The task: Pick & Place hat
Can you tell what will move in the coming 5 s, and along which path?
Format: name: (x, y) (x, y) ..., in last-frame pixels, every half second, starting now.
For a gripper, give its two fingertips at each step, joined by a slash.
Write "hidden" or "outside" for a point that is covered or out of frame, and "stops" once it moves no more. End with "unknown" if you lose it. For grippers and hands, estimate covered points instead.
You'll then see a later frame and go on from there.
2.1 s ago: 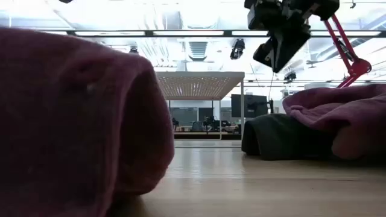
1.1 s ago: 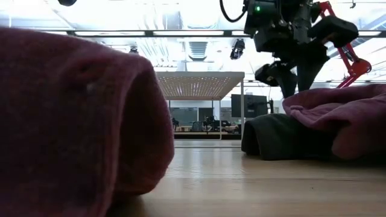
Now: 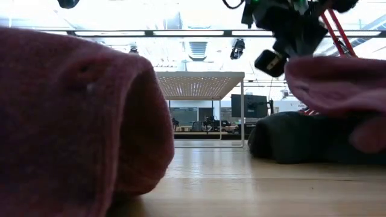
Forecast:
maroon baseball cap: (344, 94) (329, 57) (273, 36) (222, 24) (174, 32) (174, 57) (182, 68) (187, 69) (192, 71) (195, 72) (195, 72)
dark green baseball cap: (314, 138) (282, 124) (295, 134) (298, 136) stops
left gripper: (65, 8)/(71, 8) (68, 9)/(72, 9) (76, 14)/(80, 14) (85, 14)/(89, 14) (90, 10)/(94, 10) outside outside outside outside outside outside
right gripper: (296, 64)/(301, 63) (283, 9)/(288, 8) outside outside (176, 8)/(180, 8) (190, 44)/(193, 47) (202, 65)/(205, 67) (205, 67)/(209, 69) (209, 69)/(212, 70) (212, 66)/(215, 68) (215, 58)/(218, 59)

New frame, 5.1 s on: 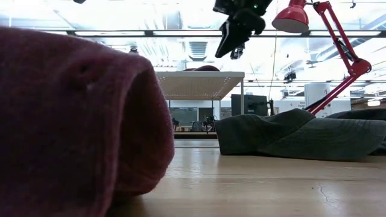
maroon baseball cap: (80, 122) (80, 122) (80, 122) (80, 122) (80, 122) (80, 122) (80, 122) (80, 122) (80, 122) (72, 117) (67, 114)
left gripper: outside outside outside outside outside (30, 47)/(48, 47) (27, 84)/(57, 84) (18, 112)/(54, 112) (21, 121)/(42, 121) (19, 108)/(30, 108) (20, 104)/(34, 104)
right gripper: (215, 56)/(219, 57) (211, 64)/(215, 65) (203, 73)/(206, 74) (205, 53)/(208, 55) (207, 33)/(210, 36) (209, 13)/(212, 17) (224, 12)/(227, 15) (235, 4)/(238, 7) stops

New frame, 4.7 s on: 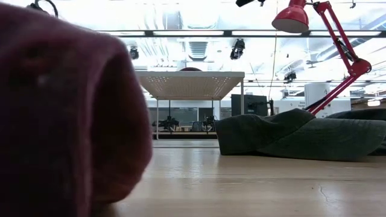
left gripper: (18, 102)/(25, 102) (21, 105)/(39, 105) (27, 90)/(51, 90) (27, 99)/(50, 99) (27, 107)/(49, 107) (26, 108)/(48, 108) (24, 107)/(48, 107) (24, 110)/(46, 110) (30, 109)/(47, 109) (41, 104)/(50, 104) (55, 91)/(61, 91)
right gripper: (236, 4)/(239, 7) (236, 3)/(240, 6) (237, 2)/(241, 5) (238, 2)/(241, 4) (238, 1)/(242, 4) (238, 1)/(242, 4) (238, 1)/(242, 4) (239, 2)/(243, 5) (240, 6)/(245, 10) (243, 12)/(247, 16) (241, 14)/(245, 17)

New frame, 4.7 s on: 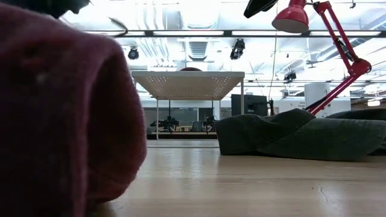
maroon baseball cap: hidden hidden hidden (127, 86) (129, 88) (131, 88) (130, 89) (133, 81) (141, 71) (149, 61) (157, 50)
left gripper: (45, 102)/(51, 102) (62, 83)/(68, 83) (79, 64)/(85, 63) (93, 47)/(99, 46) (94, 43)/(100, 42) (94, 43)/(100, 42) (95, 42)/(103, 40) (99, 33)/(113, 29) (99, 24)/(114, 19) (100, 14)/(114, 10) (100, 7)/(115, 2)
right gripper: (244, 14)/(248, 18) (240, 13)/(244, 16) (236, 11)/(240, 13) (227, 12)/(230, 13) (191, 21)/(198, 24) (145, 23)/(164, 34) (122, 31)/(134, 38) (134, 28)/(138, 32) (141, 18)/(145, 21) (148, 8)/(152, 9) (154, 0)/(158, 0)

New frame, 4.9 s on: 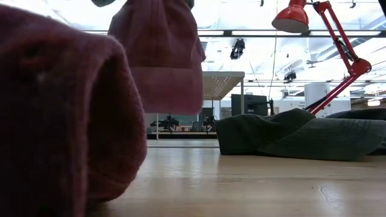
maroon baseball cap: (156, 53) (165, 37) (174, 22) (185, 21) (192, 30) (191, 42) (190, 53) (189, 61) (187, 67) stops
right gripper: (154, 0)/(158, 0) outside outside outside (193, 6)/(197, 6) (190, 19)/(193, 21) (186, 33)/(190, 36) (186, 37)/(195, 41) (187, 36)/(206, 39) (188, 2)/(202, 15) outside

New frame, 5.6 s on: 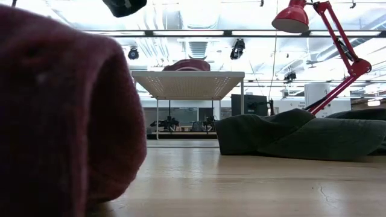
maroon baseball cap: (66, 114) (66, 114) (64, 114) (57, 112) (57, 116) (48, 118) (37, 119) (21, 84) (39, 50) (68, 74) (96, 63)
left gripper: (115, 17)/(121, 16) (125, 49)/(133, 47) (89, 108)/(120, 106) (69, 124)/(103, 121) (64, 126)/(98, 123) (51, 133)/(69, 130) (48, 136)/(57, 134) (39, 115)/(48, 113) (64, 44)/(72, 43) (78, 24)/(87, 23) outside

